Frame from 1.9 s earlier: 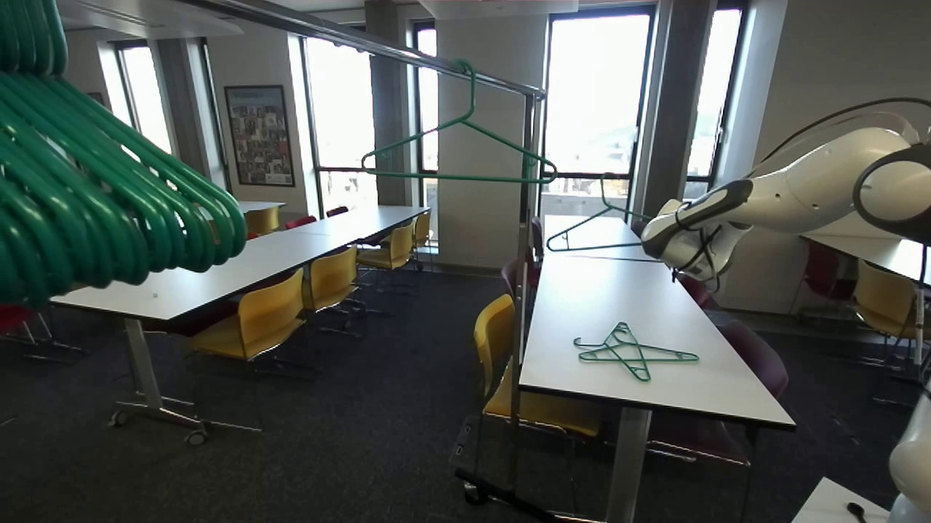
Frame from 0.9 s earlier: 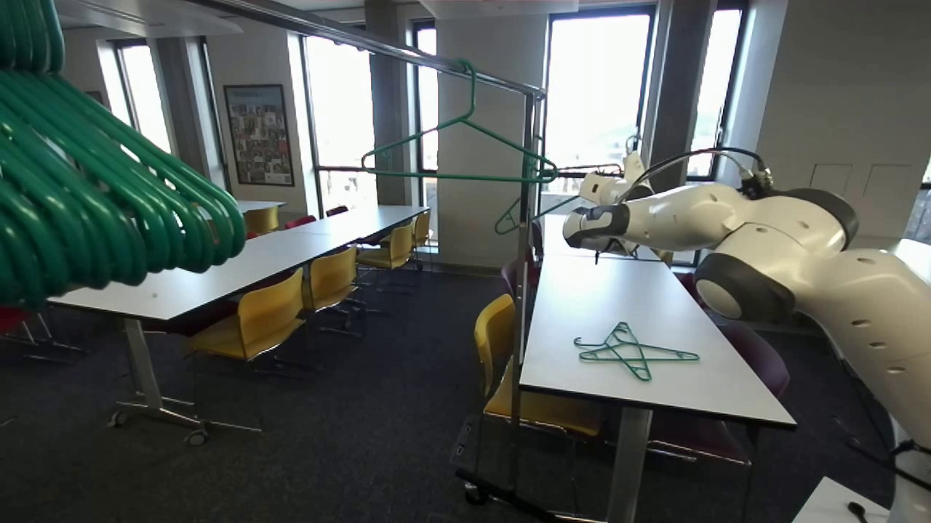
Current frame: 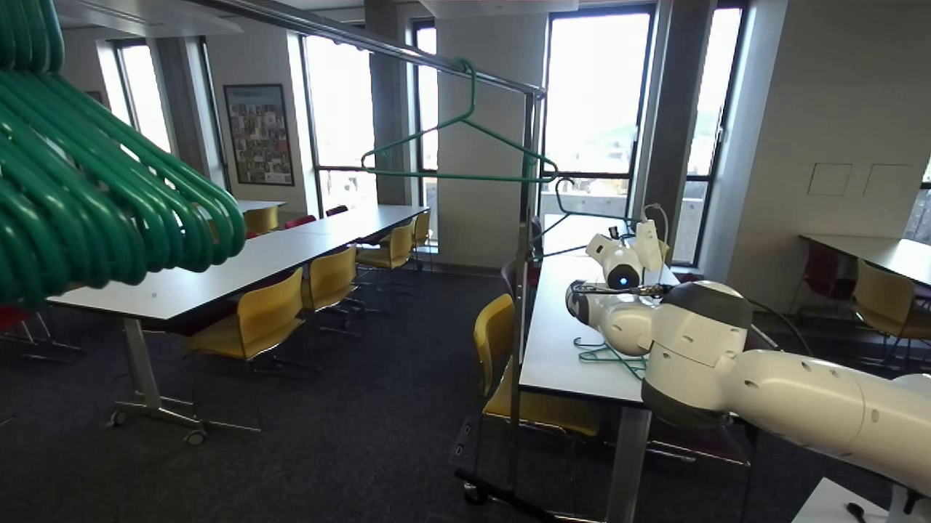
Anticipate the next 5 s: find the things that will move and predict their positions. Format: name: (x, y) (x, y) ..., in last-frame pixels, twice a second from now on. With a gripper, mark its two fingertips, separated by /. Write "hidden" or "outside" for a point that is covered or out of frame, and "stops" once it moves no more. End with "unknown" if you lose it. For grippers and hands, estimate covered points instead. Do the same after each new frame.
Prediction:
green plastic hanger: (573, 227) (584, 220) (567, 206) (596, 197) (628, 194) (637, 193) (604, 192) (598, 192) (616, 191) stops
gripper: (614, 235)/(614, 238) (623, 233)/(623, 235) (606, 223)/(607, 226) (624, 219)/(624, 222) (687, 218)/(687, 221) (674, 218)/(673, 221) (641, 218)/(640, 221) (634, 215)/(634, 218) (651, 214)/(651, 217) (664, 215)/(664, 219) (655, 220)/(655, 223)

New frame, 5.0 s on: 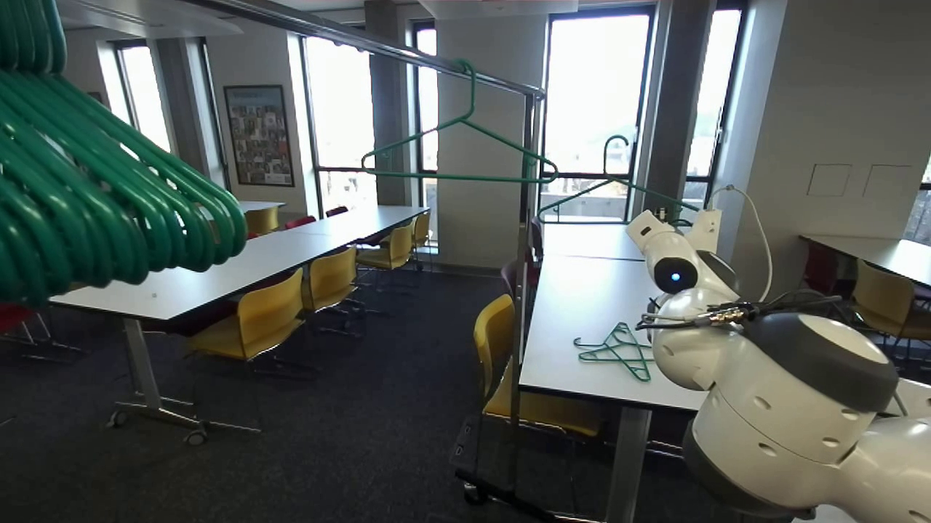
green plastic hanger: (615, 196) (598, 200) (582, 194) (561, 191) (547, 180) (552, 148) (566, 122) (556, 151) (536, 184) (534, 160) (536, 149)
gripper: (655, 220)/(655, 223) (636, 225)/(636, 229) (619, 217)/(619, 220) (601, 207)/(602, 210) (588, 199)/(589, 202) (597, 153)/(598, 156) (619, 118)/(620, 122) (604, 158)/(605, 162) (586, 182)/(588, 184) (584, 159)/(586, 162) (590, 135)/(592, 138)

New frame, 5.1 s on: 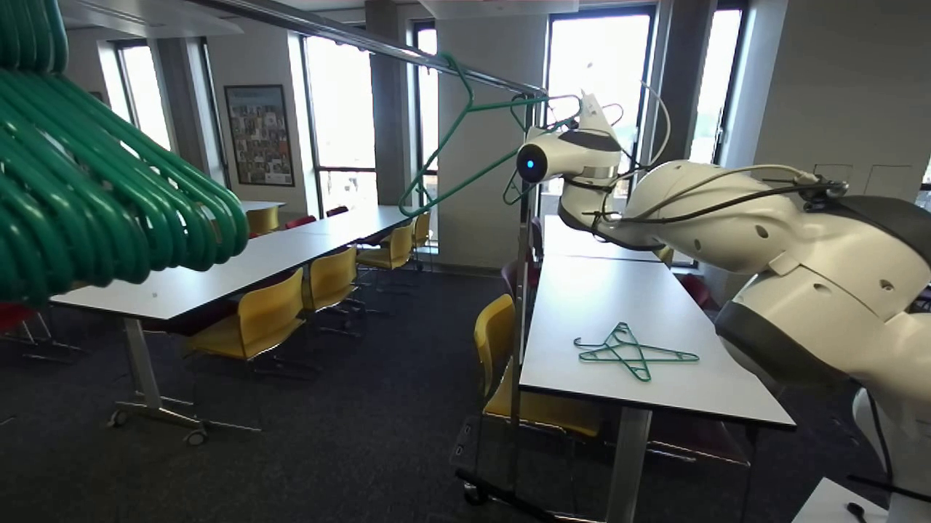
green plastic hanger: (537, 148) (535, 148) (529, 144) (525, 136) (527, 124) (516, 126) (515, 132) (513, 139) (516, 143) (530, 145) (521, 145)
green plastic hanger: (477, 135) (472, 135) (460, 132) (452, 127) (455, 124) (450, 126) (448, 132) (445, 137) (430, 142) stops
gripper: (590, 135)/(592, 138) (590, 136)/(592, 139) (578, 139)/(580, 142) (571, 135)/(572, 139) (571, 124)/(572, 128) (561, 142)/(562, 145) (561, 166)/(560, 169) (554, 173)/(553, 180) (559, 180)/(553, 203) (578, 164)/(565, 191) (581, 166)/(566, 191)

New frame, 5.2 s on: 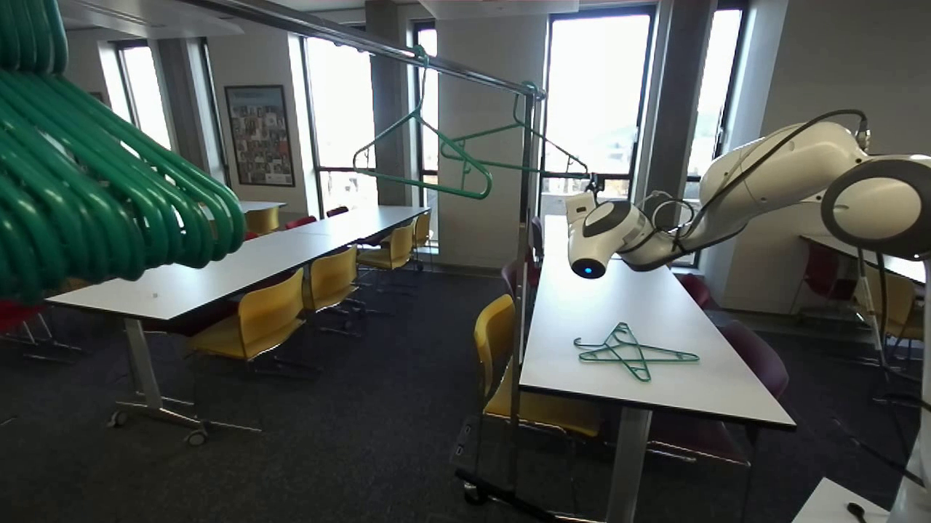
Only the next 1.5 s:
gripper: (591, 174)/(573, 197) (624, 200)/(604, 221) (636, 241)/(615, 262) (625, 257)/(604, 276)

